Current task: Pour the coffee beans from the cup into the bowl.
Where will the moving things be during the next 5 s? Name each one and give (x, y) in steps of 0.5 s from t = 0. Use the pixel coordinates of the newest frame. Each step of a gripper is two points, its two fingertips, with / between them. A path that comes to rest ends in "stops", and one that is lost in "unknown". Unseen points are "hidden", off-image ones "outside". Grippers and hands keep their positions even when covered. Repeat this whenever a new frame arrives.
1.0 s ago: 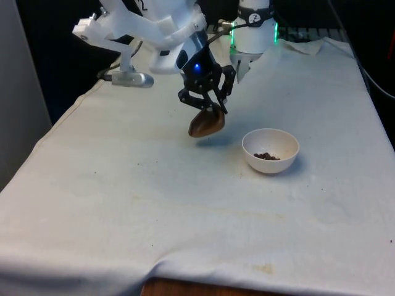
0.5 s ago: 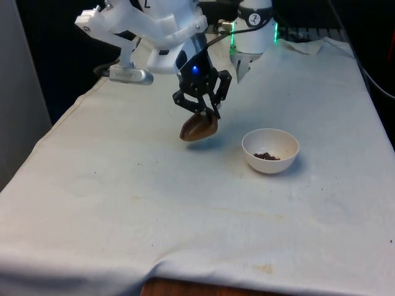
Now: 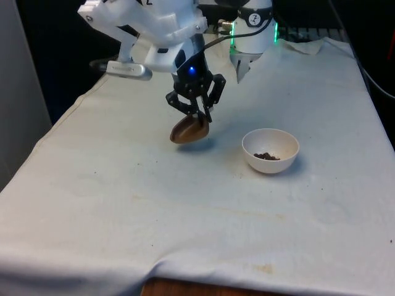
brown wooden cup: (190, 129) (176, 130) (162, 130) (153, 130) (146, 130) (140, 131) (137, 137) stops
black gripper: (202, 126)/(210, 121) (188, 127)/(196, 123) (174, 127)/(182, 124) (165, 127)/(173, 125) (158, 128)/(166, 126) (152, 130)/(160, 127) (149, 136)/(157, 133) (139, 137)/(162, 131) (137, 130)/(171, 122) (145, 120)/(179, 111) (152, 109)/(187, 99)

